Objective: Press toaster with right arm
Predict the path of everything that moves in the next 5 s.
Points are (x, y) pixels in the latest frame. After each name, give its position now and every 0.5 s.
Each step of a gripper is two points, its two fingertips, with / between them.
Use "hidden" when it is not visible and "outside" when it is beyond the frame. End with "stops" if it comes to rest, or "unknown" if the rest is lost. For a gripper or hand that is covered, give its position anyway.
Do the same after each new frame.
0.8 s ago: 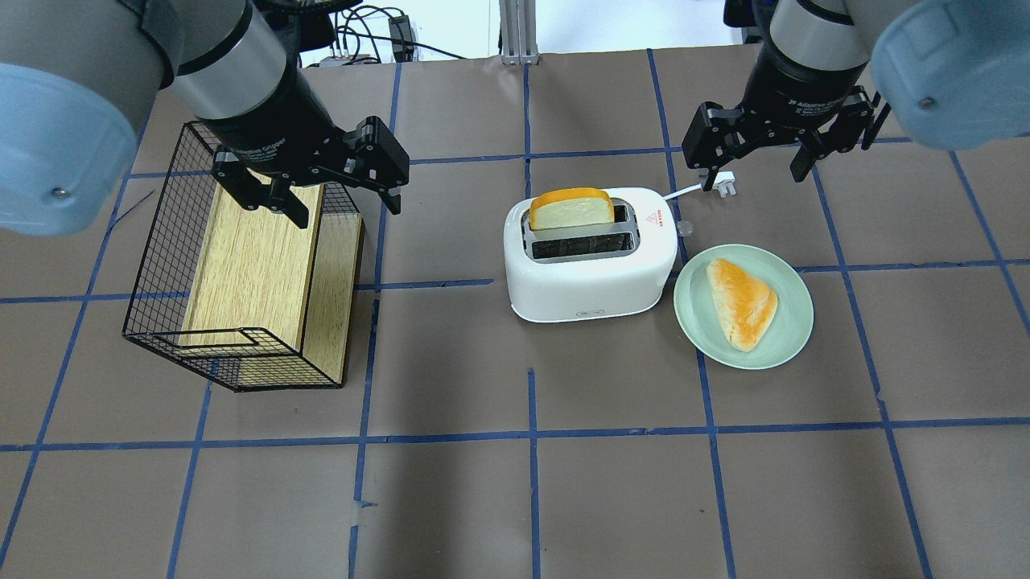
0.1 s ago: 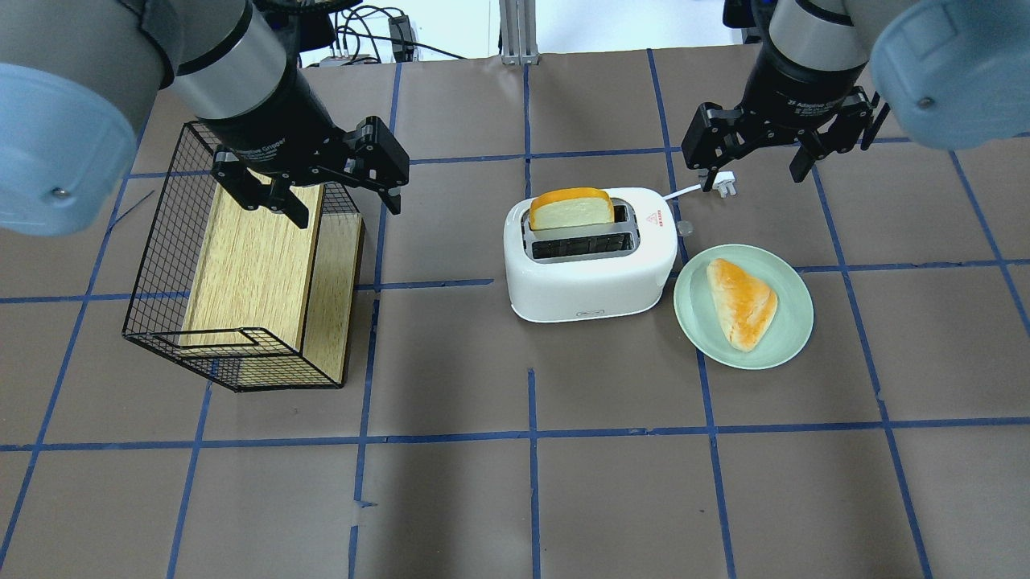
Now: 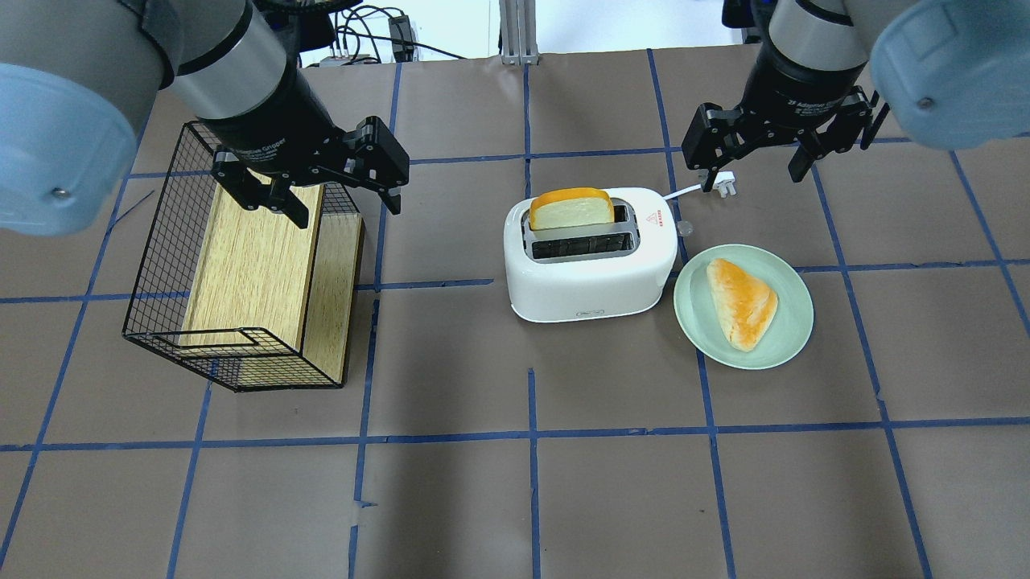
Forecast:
right gripper: (708, 188)/(797, 179) (720, 194)/(762, 184) (713, 193)/(727, 194) (704, 204)/(716, 207) (703, 237)/(716, 238) (701, 245)/(714, 246) (694, 247)/(707, 249) (693, 250)/(705, 251) (691, 253)/(703, 254) (690, 254)/(702, 256) (696, 242)/(708, 244)

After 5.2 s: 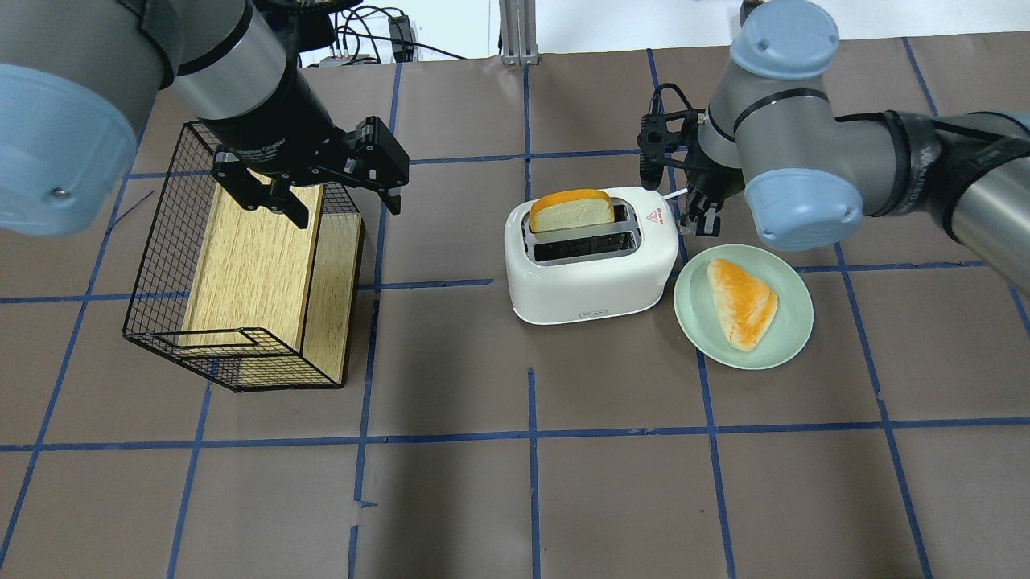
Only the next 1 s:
right gripper: (700, 233)/(713, 235) (716, 196)/(730, 197) (727, 180)/(738, 183)

